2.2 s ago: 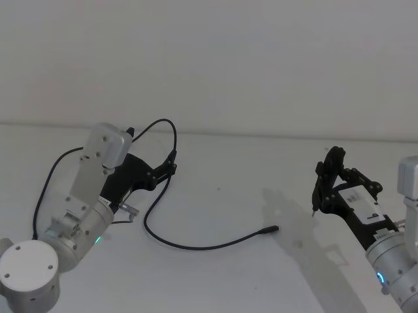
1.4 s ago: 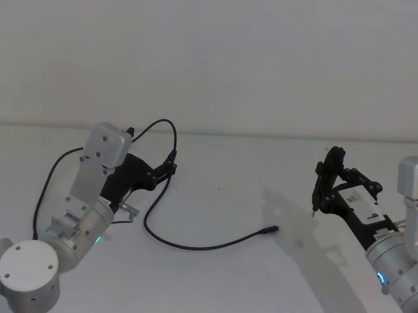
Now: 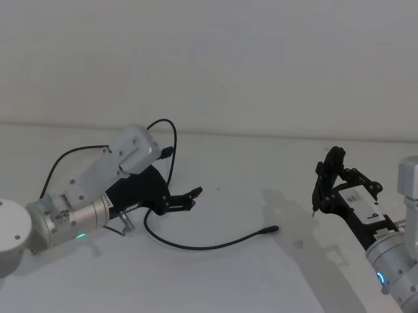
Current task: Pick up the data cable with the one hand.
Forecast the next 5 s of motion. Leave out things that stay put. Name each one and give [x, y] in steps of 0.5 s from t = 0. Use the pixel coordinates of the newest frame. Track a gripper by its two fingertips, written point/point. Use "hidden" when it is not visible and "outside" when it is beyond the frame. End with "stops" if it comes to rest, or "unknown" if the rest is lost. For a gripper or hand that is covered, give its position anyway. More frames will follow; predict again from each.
left gripper: [172, 149]/[201, 189] [185, 168]/[210, 209] [198, 186]/[219, 226] [206, 195]/[229, 233] [209, 202]/[232, 239] [210, 207]/[233, 243] [211, 210]/[234, 246] [212, 213]/[232, 244] [214, 216]/[229, 241] [214, 218]/[227, 238] [215, 220]/[225, 236]

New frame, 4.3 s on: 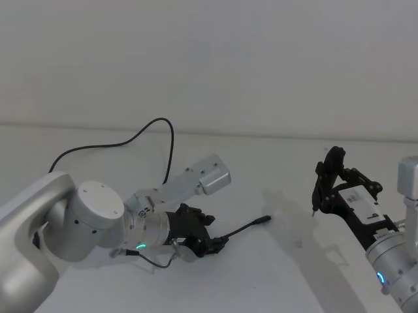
black test pen: [327, 178] [327, 178] [327, 178] [327, 178] [327, 178] [327, 165] [324, 149] [319, 145] [318, 147] [317, 151] [315, 153]
left gripper: [214, 218]/[228, 239] [215, 220]/[226, 237] [215, 221]/[224, 235] [215, 225]/[219, 231] [216, 226]/[218, 230] [219, 221]/[222, 226] [224, 214]/[227, 220] [226, 212]/[229, 218] stops
right gripper: [320, 164]/[332, 164] [320, 164]/[332, 164] [320, 164]/[332, 164] [320, 164]/[332, 164] [320, 164]/[332, 164] [321, 151]/[334, 152] [320, 133]/[333, 136] [316, 128]/[328, 131] [316, 130]/[327, 133] [315, 134]/[326, 137] [314, 136]/[325, 139]

